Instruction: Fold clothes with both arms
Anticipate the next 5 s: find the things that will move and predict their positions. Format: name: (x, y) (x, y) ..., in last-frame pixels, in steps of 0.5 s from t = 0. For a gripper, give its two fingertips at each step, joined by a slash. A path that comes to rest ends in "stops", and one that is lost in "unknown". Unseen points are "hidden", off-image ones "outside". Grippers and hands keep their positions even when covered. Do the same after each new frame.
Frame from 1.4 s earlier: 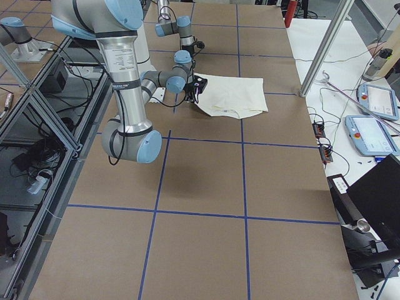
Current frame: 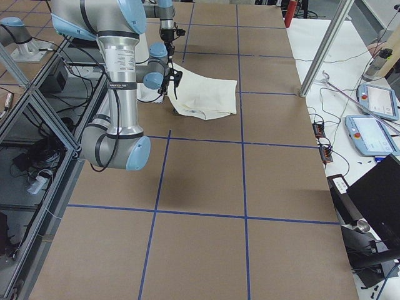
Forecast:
cream cloth garment: (202, 95) (208, 96) (215, 97) (222, 98) (227, 98) stops
robot's left gripper: (170, 63)/(171, 63) (186, 61)/(186, 61) (207, 70)/(208, 70) (227, 71)/(228, 71) (237, 73)/(237, 73) (241, 72)/(242, 72) (243, 67)/(246, 67) (240, 75)/(240, 75) (242, 82)/(242, 82) (254, 77)/(254, 77) (261, 65)/(261, 65)
robot's right gripper: (166, 94)/(166, 94) (187, 90)/(187, 91) (214, 98)/(214, 99) (227, 108)/(226, 108) (233, 109)/(233, 110) (236, 109)/(235, 110) (238, 96)/(234, 104) (230, 96)/(225, 104) (231, 107)/(230, 108) (245, 121)/(245, 121) (257, 126)/(257, 126)

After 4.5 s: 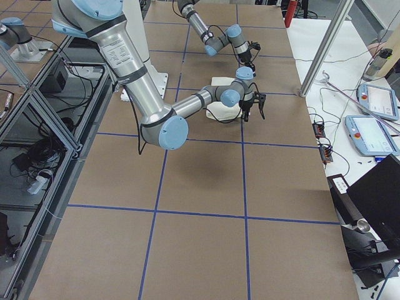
robot's left gripper: (255, 76)/(255, 76) (261, 65)/(261, 65) (256, 42)/(256, 42) (250, 12)/(250, 12) outside outside outside outside outside stops
robot's right gripper: (246, 121)/(246, 121) (258, 126)/(258, 126) (268, 158)/(268, 158) (264, 181)/(264, 181) (254, 175)/(254, 178) (247, 166)/(248, 183) (243, 165)/(244, 184) (241, 165)/(242, 184) (240, 162)/(242, 182) (241, 159)/(243, 178) (239, 148)/(241, 167)

